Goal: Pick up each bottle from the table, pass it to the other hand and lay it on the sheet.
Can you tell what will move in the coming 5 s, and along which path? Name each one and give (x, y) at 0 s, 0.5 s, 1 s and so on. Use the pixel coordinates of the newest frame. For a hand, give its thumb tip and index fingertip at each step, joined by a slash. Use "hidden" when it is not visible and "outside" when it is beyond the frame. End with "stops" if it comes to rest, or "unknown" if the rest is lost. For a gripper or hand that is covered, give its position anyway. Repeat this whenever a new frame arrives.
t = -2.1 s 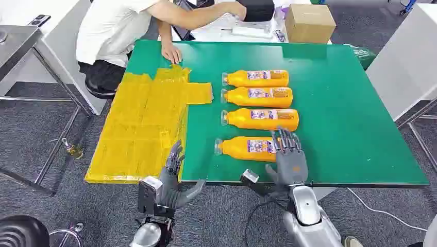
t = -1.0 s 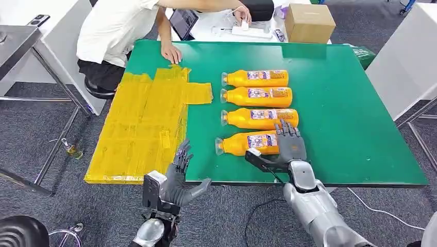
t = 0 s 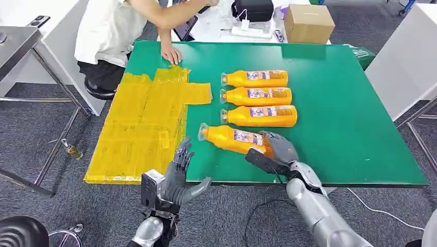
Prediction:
orange juice bottle: (240, 141) (230, 147) (217, 148) (198, 148) (184, 150) (172, 150) (164, 144) (158, 145) (148, 143) (153, 139) (160, 139)
orange juice bottle: (260, 116) (260, 116) (260, 116) (260, 116) (262, 117) (264, 123) (267, 143) (268, 147) stops
white charging cable: (229, 16) (213, 30) (202, 41) (198, 45) (197, 46) (197, 46) (197, 46) (197, 46) (202, 43) (206, 41) (208, 40)
left robot hand: (210, 179)/(189, 137) (208, 179)/(188, 137) (208, 176)/(187, 137) (208, 171)/(188, 138) (205, 166)/(185, 134) (200, 161)/(182, 129) (190, 153)/(178, 128) (180, 148)/(169, 130) (171, 148)/(151, 130) (167, 149)/(146, 129) (165, 151)/(152, 128)
right robot hand: (261, 154)/(262, 132) (251, 161)/(251, 140) (241, 166)/(239, 141) (226, 171)/(221, 142) (215, 174)/(209, 143) (207, 177)/(199, 143) (199, 180)/(191, 140) (197, 191)/(190, 145) (205, 193)/(203, 150) (230, 177)/(242, 140) (251, 163)/(275, 128)
human hand on the left: (214, 1)/(218, 3) (199, 17)/(205, 21) (191, 28)/(196, 32) (184, 26)/(188, 30) (215, 64)/(222, 70) (249, 106)/(259, 114) (251, 126)/(262, 133) (210, 73)/(217, 81) (190, 31)/(194, 39) (198, 29)/(203, 38) (202, 30)/(208, 40)
human hand on the right: (165, 57)/(173, 65) (172, 47)/(179, 53) (175, 38)/(181, 42) (171, 32)/(178, 35) (171, 39)/(179, 43) (173, 46)/(181, 51) (175, 46)/(181, 51) (173, 43)/(180, 47) (173, 20)/(180, 19) (183, 6)/(189, 5) (192, 5)/(197, 9)

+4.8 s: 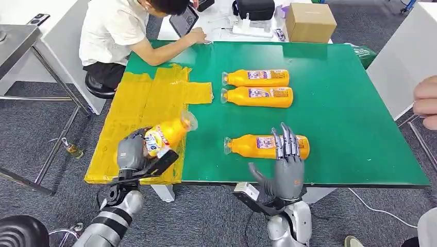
orange juice bottle: (163, 137) (156, 141) (159, 142) (159, 144) (160, 145) (160, 145) (160, 67) stops
orange juice bottle: (268, 147) (268, 147) (268, 147) (268, 147) (268, 147) (268, 147) (268, 146) (267, 143) (260, 136) (252, 130) (234, 135)
left robot hand: (166, 150)/(150, 128) (163, 153)/(154, 128) (171, 154)/(169, 121) (185, 153)/(172, 113) (199, 151)/(175, 105) (220, 171)/(197, 121) (226, 175)/(205, 125) (228, 176)/(208, 125) (224, 171)/(202, 126) (218, 164)/(195, 129) (215, 160)/(195, 134)
right robot hand: (251, 164)/(274, 129) (251, 160)/(276, 126) (250, 161)/(277, 126) (259, 164)/(279, 128) (268, 166)/(281, 130) (292, 159)/(305, 124) (280, 162)/(285, 128) (278, 158)/(282, 130) (270, 156)/(277, 131) (260, 156)/(270, 134) (243, 163)/(252, 140)
human hand on the left: (201, 30)/(207, 40) (203, 31)/(210, 40) (201, 27)/(207, 35) (185, 40)/(190, 47) (169, 52)/(173, 60) (147, 133)/(145, 151) (150, 59)/(155, 66) (140, 76)/(142, 82) (149, 87)/(152, 93) (165, 91)/(168, 96) (168, 90)/(171, 95)
human hand on the right: (192, 5)/(197, 8) (192, 6)/(196, 10) (190, 7)/(195, 13) (176, 25)/(181, 31) (161, 43)/(167, 48) (163, 49)/(169, 55) (160, 50)/(170, 54) (145, 51)/(151, 55) (127, 69)/(128, 74) (115, 86)/(111, 94) (115, 86)/(111, 94)

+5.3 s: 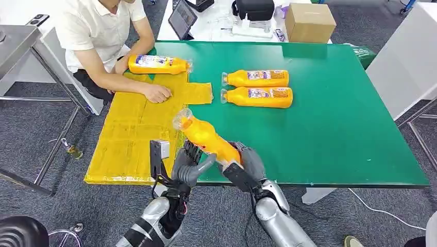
orange juice bottle: (210, 141) (202, 145) (201, 145) (201, 145) (197, 144) (177, 131) (161, 122) (163, 129) (164, 135) (165, 139) (165, 141)
orange juice bottle: (257, 97) (257, 97) (257, 97) (261, 117) (263, 135) (264, 140) (264, 144) stops
white charging cable: (208, 34) (208, 34) (208, 34) (208, 34) (211, 33) (227, 29) (239, 25) stops
left robot hand: (214, 156)/(194, 136) (212, 148)/(188, 135) (214, 147)/(190, 134) (211, 144)/(186, 133) (205, 141)/(181, 129) (187, 136)/(176, 115) (174, 134)/(172, 106) (174, 142)/(175, 112) (175, 151)/(179, 118) (178, 153)/(183, 118) (183, 151)/(188, 115)
right robot hand: (225, 169)/(231, 143) (216, 172)/(220, 143) (210, 175)/(214, 139) (206, 168)/(225, 129) (214, 159)/(247, 115) (261, 148)/(293, 100) (293, 140)/(328, 88) (272, 139)/(321, 91) (250, 138)/(313, 93) (240, 140)/(307, 95) (238, 143)/(300, 98)
human hand on the left: (168, 89)/(171, 95) (174, 85)/(177, 91) (187, 76)/(190, 83) (221, 99)/(226, 109) (243, 107)/(248, 119) (246, 59)/(250, 68) (249, 21)/(251, 27) (249, 21)/(250, 27) (248, 20)/(250, 27) (237, 32)/(238, 40) (219, 53)/(219, 63)

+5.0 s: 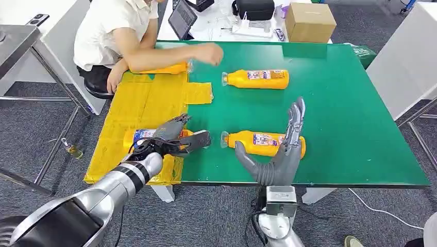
orange juice bottle: (165, 141) (165, 141) (159, 87) (160, 81) stops
left robot hand: (183, 151)/(188, 115) (204, 145)/(197, 103) (207, 157)/(186, 112) (201, 156)/(176, 118) (211, 163)/(187, 123) (216, 164)/(194, 125) (218, 164)/(195, 124) (220, 164)/(197, 123) (220, 163)/(197, 122) (221, 161)/(198, 121) (218, 158)/(195, 120)
right robot hand: (238, 143)/(300, 98) (240, 152)/(300, 109) (256, 156)/(315, 117) (268, 154)/(302, 120) (274, 159)/(292, 124) (279, 163)/(284, 135) (280, 164)/(285, 132) (280, 164)/(281, 130) (281, 160)/(287, 127) (282, 157)/(292, 126) (283, 159)/(290, 131)
human hand on the left: (219, 53)/(219, 63) (165, 132)/(161, 148) (161, 79)/(168, 89) (151, 73)/(156, 85) (125, 100)/(127, 105) (126, 100)/(128, 106) (126, 100)/(129, 106) (126, 100)/(129, 106) (126, 100)/(129, 106) (134, 86)/(138, 91) (182, 24)/(187, 31)

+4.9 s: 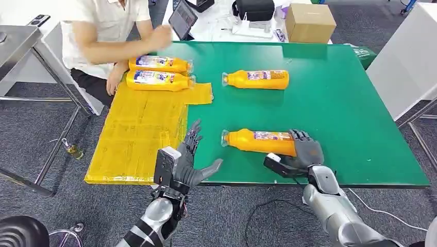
orange juice bottle: (263, 142) (260, 141) (260, 132) (239, 134) (216, 138) (188, 149) (178, 148) (168, 144) (165, 141) (166, 132) (166, 129)
orange juice bottle: (256, 79) (256, 79) (256, 79) (256, 79) (256, 79) (257, 79) (257, 80) (257, 80) (257, 80) (257, 82) (258, 110)
left robot hand: (221, 160)/(199, 120) (207, 151)/(177, 119) (204, 166)/(177, 141) (214, 174)/(191, 144) (221, 177)/(200, 143) (214, 161)/(189, 130) (206, 156)/(185, 130) (193, 153)/(175, 133) (188, 152)/(170, 132) (177, 152)/(154, 127) (166, 148)/(154, 120)
right robot hand: (283, 158)/(290, 130) (284, 162)/(287, 134) (285, 159)/(287, 133) (266, 160)/(266, 133) (246, 163)/(244, 134) (224, 176)/(217, 143) (214, 181)/(211, 143) (201, 190)/(206, 140) (210, 187)/(234, 139) (271, 145)/(343, 107) (285, 153)/(344, 110)
human hand on the left: (167, 27)/(171, 33) (246, 16)/(249, 23) (248, 17)/(250, 24) (250, 44)/(254, 51) (251, 66)/(257, 73) (251, 68)/(258, 73) (252, 70)/(260, 73) (251, 70)/(259, 73) (251, 70)/(259, 73) (251, 73)/(258, 77) (249, 98)/(254, 105)
human hand on the right: (117, 87)/(113, 96) (119, 78)/(115, 86) (119, 78)/(115, 85) (119, 79)/(115, 86) (120, 80)/(115, 88) stops

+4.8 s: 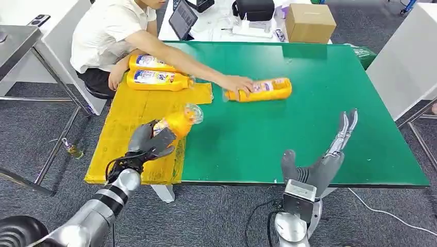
orange juice bottle: (169, 128) (160, 130) (157, 135) (157, 136) (156, 139) (154, 114) (152, 97) stops
orange juice bottle: (258, 91) (257, 139) (259, 149) (260, 149) (261, 149) (261, 149) (261, 149) (260, 146) (260, 144) (259, 142) (257, 141)
left robot hand: (172, 148)/(156, 121) (158, 147)/(152, 118) (155, 154)/(152, 119) (160, 153)/(158, 117) (179, 149)/(175, 113) (203, 156)/(185, 114) (217, 164)/(191, 118) (220, 171)/(196, 124) (223, 172)/(200, 125) (225, 172)/(202, 125) (226, 171)/(204, 124)
right robot hand: (289, 151)/(354, 110) (279, 156)/(328, 111) (249, 147)/(309, 113) (244, 147)/(302, 115) (244, 149)/(301, 117) (250, 155)/(281, 120) (268, 160)/(283, 125) (282, 160)/(299, 126) (280, 159)/(294, 126) (276, 157)/(287, 127) (274, 156)/(281, 128)
human hand on the left: (249, 82)/(255, 89) (248, 123)/(253, 130) (251, 126)/(256, 134) (179, 43)/(184, 50) (111, 91)/(107, 104) (132, 91)/(134, 100) (141, 85)/(142, 97) (123, 105)/(122, 117) (120, 111)/(119, 123) stops
human hand on the right: (120, 81)/(115, 91) (119, 82)/(114, 91) (119, 83)/(115, 92) (120, 83)/(115, 93) (119, 83)/(113, 92) (119, 83)/(114, 92) (119, 80)/(114, 89) (113, 50)/(116, 58) (131, 12)/(128, 10) (139, 3)/(134, 0) (143, 3)/(139, 0)

